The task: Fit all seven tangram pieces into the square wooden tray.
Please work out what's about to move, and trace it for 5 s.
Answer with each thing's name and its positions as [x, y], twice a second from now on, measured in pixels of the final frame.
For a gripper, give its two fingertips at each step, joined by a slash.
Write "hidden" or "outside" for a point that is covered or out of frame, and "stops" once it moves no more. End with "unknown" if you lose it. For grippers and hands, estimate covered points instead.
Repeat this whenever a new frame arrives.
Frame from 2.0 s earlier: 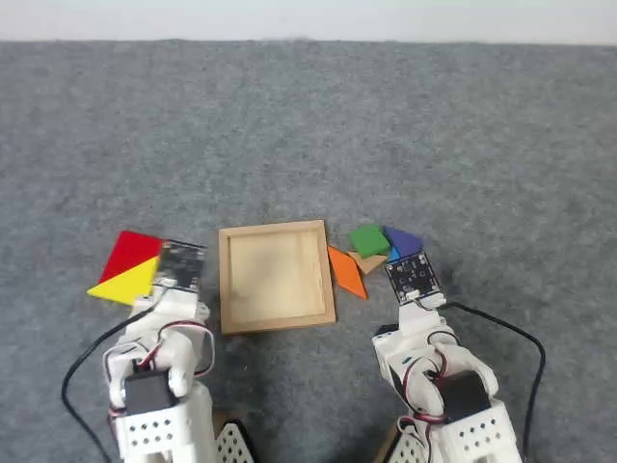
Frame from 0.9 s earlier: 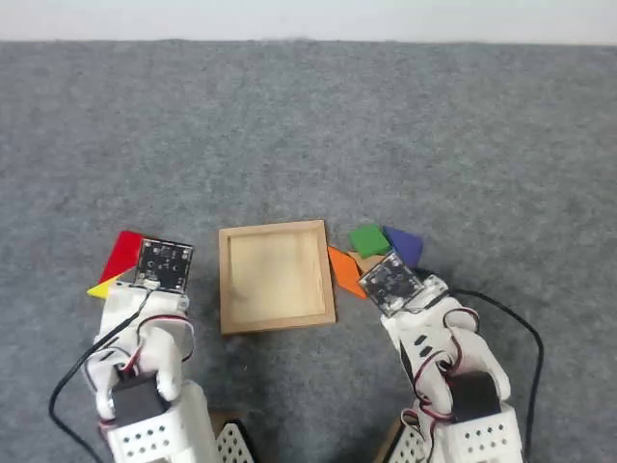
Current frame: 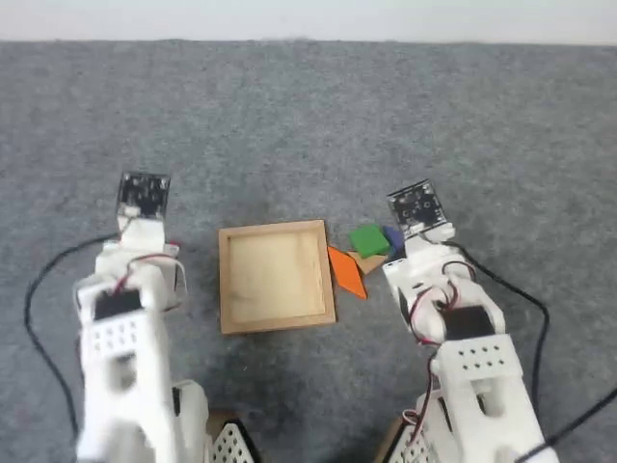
left gripper: [148, 253]/[134, 251] [138, 251]/[114, 251] [138, 254]/[112, 246] [138, 258]/[110, 241] [137, 261]/[108, 238] [133, 265]/[104, 241] [128, 269]/[100, 244] [132, 269]/[103, 242] [133, 268]/[104, 238] [133, 264]/[105, 234] [132, 263]/[106, 231]

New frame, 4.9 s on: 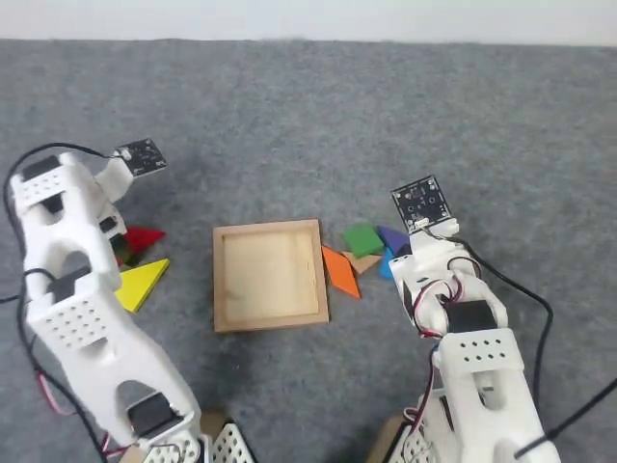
large red triangle: [122, 245] [122, 246] [122, 246] [122, 249] [122, 259] [122, 269] [121, 276] [116, 273] [142, 273] [204, 286] [242, 291]
large yellow triangle: [130, 286] [130, 286] [130, 287] [131, 289] [132, 299] [134, 309] [136, 318] stops
left gripper: [132, 263]/[106, 231] [131, 264]/[107, 231] [131, 264]/[107, 232] [130, 266]/[108, 234] [127, 275]/[109, 244] [124, 285]/[110, 254] [121, 292]/[110, 261] [117, 290]/[105, 258] [141, 294]/[133, 258] [195, 310]/[197, 272] [228, 314]/[235, 276]

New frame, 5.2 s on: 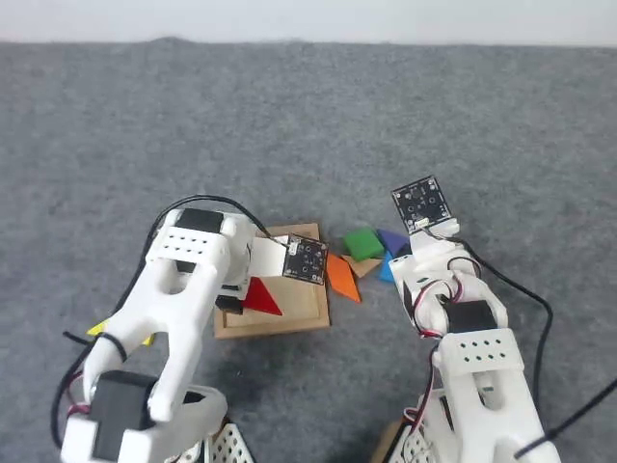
large red triangle: [245, 288] [243, 287] [248, 281] [248, 276] [241, 279] [244, 284] [245, 284] [245, 279] [244, 280] stops
left gripper: [232, 311]/[239, 273] [225, 306]/[243, 271] [231, 300]/[250, 267] [230, 290]/[254, 262] [221, 275]/[259, 267] [225, 281]/[262, 272] [227, 282]/[264, 272] [227, 277]/[266, 267] [220, 282]/[259, 270] [209, 294]/[242, 277] [198, 307]/[224, 285]

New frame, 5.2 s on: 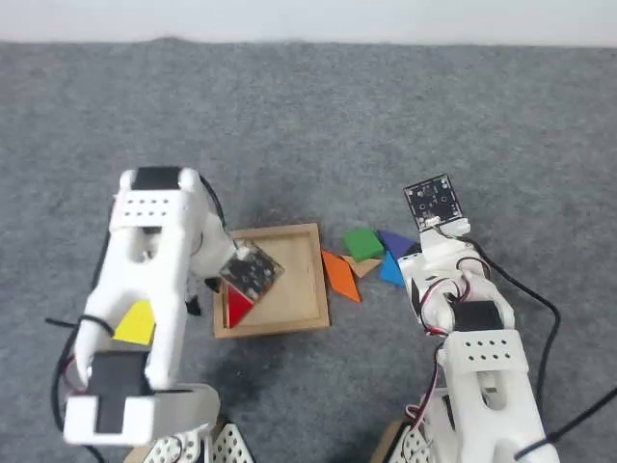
left gripper: [194, 312]/[217, 287] [249, 308]/[264, 299] [253, 295]/[264, 286] [195, 292]/[207, 285] [106, 321]/[119, 311] [89, 333]/[101, 322] [90, 339]/[101, 328] [88, 341]/[96, 329] [92, 339]/[100, 327] [99, 337]/[110, 326] [94, 334]/[105, 322]

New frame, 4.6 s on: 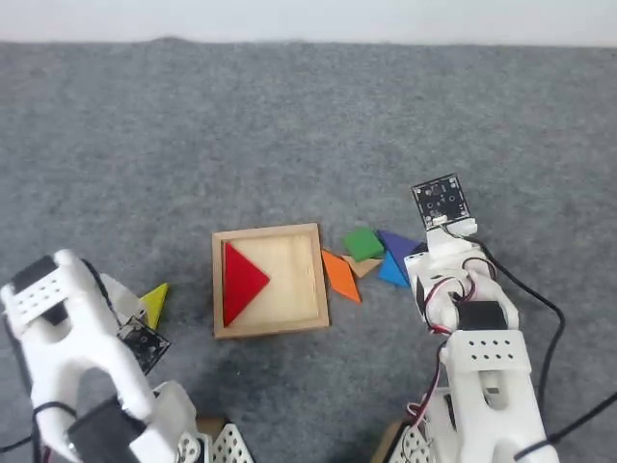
left gripper: [99, 335]/[111, 324] [93, 334]/[103, 321] [103, 323]/[91, 313] [118, 326]/[96, 310] [103, 318]/[86, 322] [107, 314]/[90, 318] [136, 321]/[114, 299] [158, 324]/[131, 295] [165, 314]/[130, 291] [160, 308]/[122, 289] [158, 332]/[112, 306]

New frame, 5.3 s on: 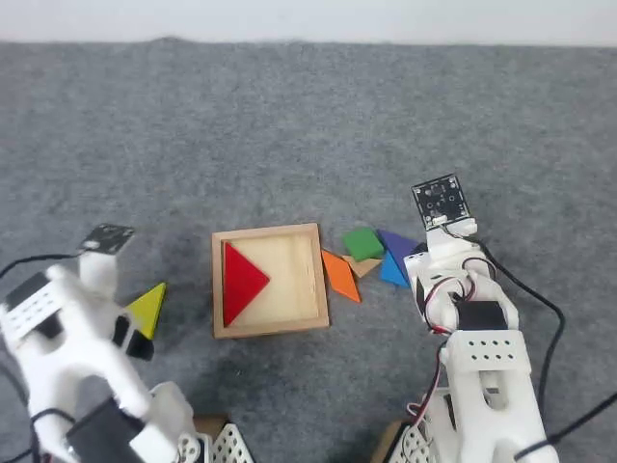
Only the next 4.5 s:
large yellow triangle: [136, 320] [138, 314] [141, 308] [145, 302] [155, 296] stops
left gripper: [148, 355]/[96, 326] [135, 340]/[96, 318] [122, 325]/[96, 311] [116, 305]/[100, 298] [137, 270]/[119, 269] [158, 269]/[127, 271] [174, 287]/[129, 308] [166, 289]/[128, 306] [158, 291]/[126, 304] [151, 293]/[125, 303]

